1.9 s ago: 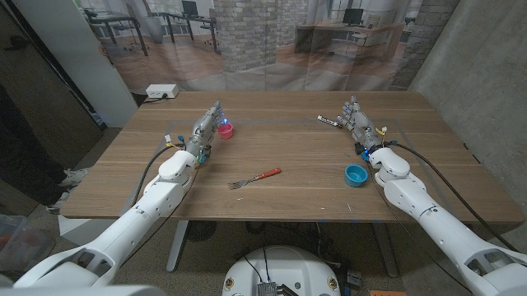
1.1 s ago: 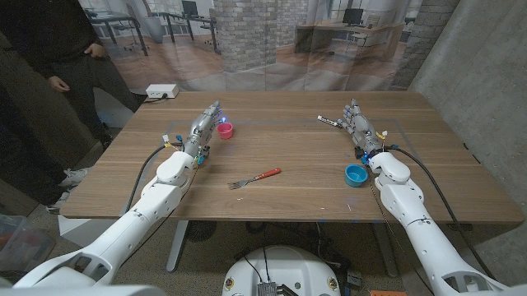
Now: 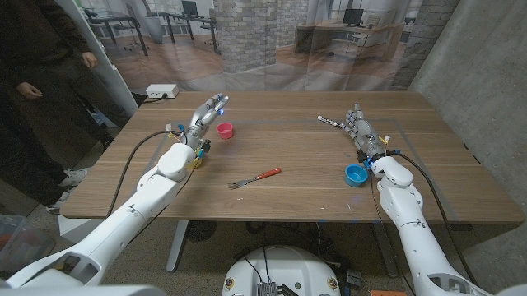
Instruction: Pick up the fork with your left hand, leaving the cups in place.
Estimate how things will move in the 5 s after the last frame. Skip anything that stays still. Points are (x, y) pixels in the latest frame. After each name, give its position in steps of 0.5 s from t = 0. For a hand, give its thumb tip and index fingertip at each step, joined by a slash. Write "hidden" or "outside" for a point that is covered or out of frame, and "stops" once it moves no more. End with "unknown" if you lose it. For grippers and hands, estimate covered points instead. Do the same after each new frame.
left robot hand: (227, 97)/(221, 95) (232, 95)/(223, 89) (238, 94)/(227, 84) (245, 93)/(233, 80) (252, 95)/(242, 79) (259, 97)/(251, 80) (266, 100)/(259, 81) (270, 103)/(266, 84) (274, 106)/(271, 86) (276, 110)/(275, 89) (277, 115)/(276, 94)
human hand on the left: (41, 93)/(39, 98) (31, 91)/(27, 97) (32, 89)/(26, 94) (29, 88)/(23, 93) (22, 90)/(17, 94) (19, 91)/(15, 94) (21, 90)/(16, 93) (24, 89)/(18, 93) (26, 88)/(20, 92) stops
human hand on the right: (86, 62)/(90, 68) (92, 56)/(98, 59) (95, 52)/(100, 56) (97, 49)/(102, 54) (98, 50)/(103, 55) (95, 53)/(100, 57) (91, 56)/(95, 60) (88, 57)/(92, 61) stops

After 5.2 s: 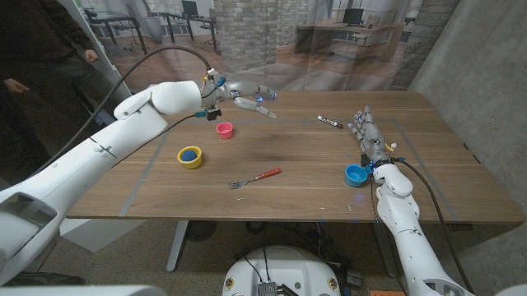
left robot hand: (277, 118)/(276, 96) (277, 122)/(278, 101) (277, 126)/(277, 108) (276, 129)/(273, 113) (276, 130)/(269, 117) (276, 133)/(265, 121) (277, 137)/(261, 127) (278, 141)/(261, 132) (278, 146)/(262, 136) (278, 150)/(262, 140) (277, 157)/(261, 143)
right robot hand: (367, 106)/(358, 113) (368, 106)/(359, 113) (369, 107)/(360, 113) (371, 106)/(361, 113) (371, 107)/(362, 113) (372, 107)/(363, 113) (374, 108)/(364, 114) (376, 109)/(366, 114) (377, 109)/(367, 114) stops

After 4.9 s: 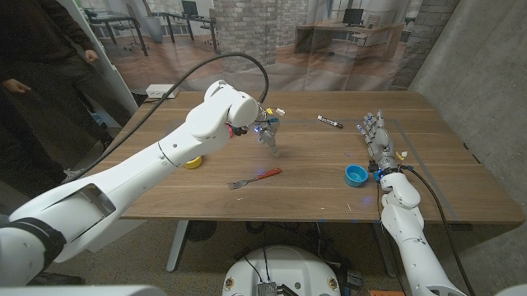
left robot hand: (278, 156)/(262, 143) (275, 159)/(259, 144) (277, 159)/(260, 147) (277, 162)/(261, 150) (277, 165)/(263, 154) (277, 169)/(263, 157) (277, 172)/(263, 161) (276, 175)/(264, 163) (275, 176)/(265, 166) (274, 177)/(265, 168) (272, 176)/(266, 170)

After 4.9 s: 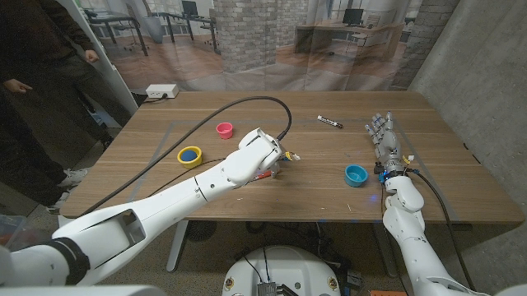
red-handled fork: (255, 178) hidden hidden (258, 169) (259, 167) (260, 164) (261, 159) (262, 154) (263, 148) (265, 143) (266, 138)
left robot hand: (273, 177)/(266, 170) (271, 175)/(266, 170) (271, 173)/(266, 168) (271, 171)/(266, 167) (272, 169)/(267, 164) (274, 166)/(268, 160) (275, 161)/(270, 156) (276, 155)/(271, 149) (276, 149)/(273, 143) (277, 144)/(275, 137) (278, 139)/(276, 133)

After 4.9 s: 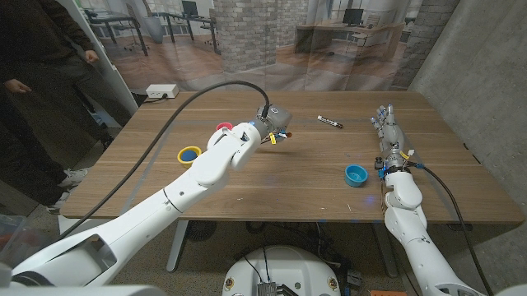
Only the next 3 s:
red-handled fork: (266, 139) (267, 132) (268, 126) (269, 120) (270, 113) (270, 105) (269, 99)
left robot hand: (278, 141)/(276, 134) (278, 134)/(278, 127) (279, 128)/(279, 121) (280, 121)/(281, 114) (281, 114)/(282, 106) (281, 106)/(282, 97) (282, 99)/(282, 90)

